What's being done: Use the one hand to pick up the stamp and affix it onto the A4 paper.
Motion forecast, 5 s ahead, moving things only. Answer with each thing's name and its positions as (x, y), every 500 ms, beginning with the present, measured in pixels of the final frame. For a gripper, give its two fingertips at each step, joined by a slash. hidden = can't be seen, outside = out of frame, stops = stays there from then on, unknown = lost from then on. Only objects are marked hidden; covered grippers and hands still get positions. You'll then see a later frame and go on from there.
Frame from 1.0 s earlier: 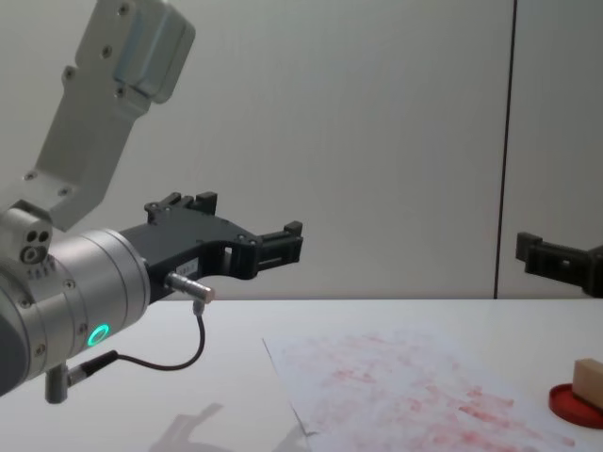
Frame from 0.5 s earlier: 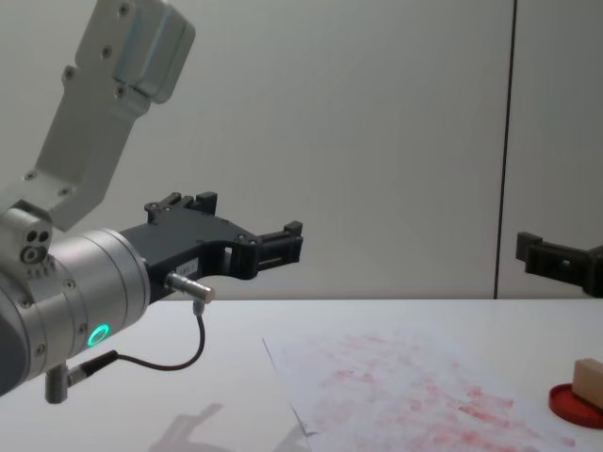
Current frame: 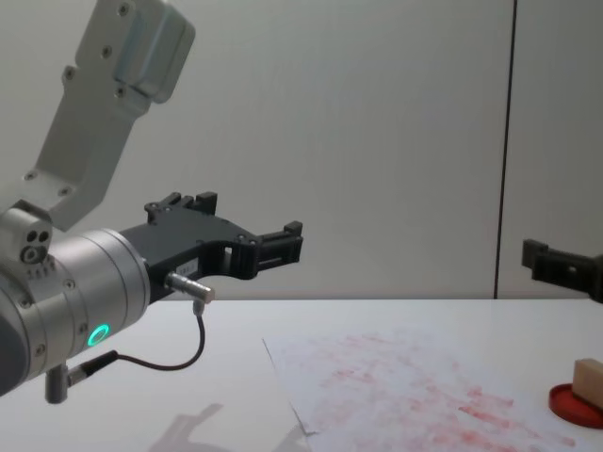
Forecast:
wooden block stamp: (599, 385) (599, 385) (599, 385) (599, 385) (599, 385) (600, 385) (593, 366) (542, 349) (517, 368) (516, 403) (520, 422)
right gripper: (529, 253)/(601, 236) (560, 299)/(601, 284) (575, 340)/(601, 327) (572, 369)/(601, 357) (570, 381)/(601, 370) (586, 376)/(601, 371) (577, 356)/(600, 350) (527, 338)/(550, 332) (502, 356)/(524, 349) (500, 392)/(522, 383) (503, 410)/(525, 400)

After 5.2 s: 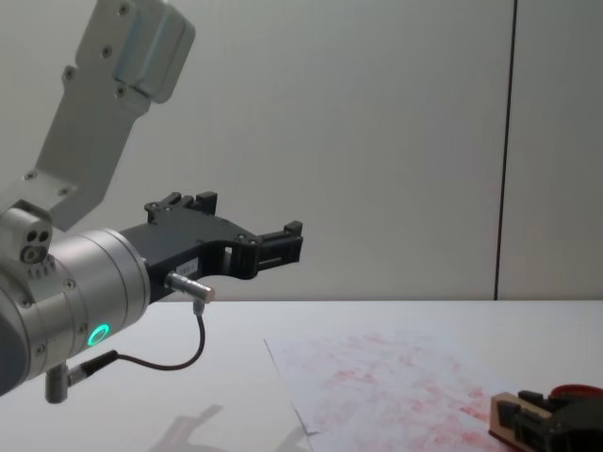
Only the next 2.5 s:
wooden block stamp: (521, 427) (523, 409) (539, 355) (571, 326) (595, 355) (600, 379)
right gripper: (504, 413)/(527, 404) (506, 397)/(529, 388) (524, 344)/(548, 337) (558, 315)/(582, 308) (580, 345)/(601, 339) (582, 369)/(601, 362)

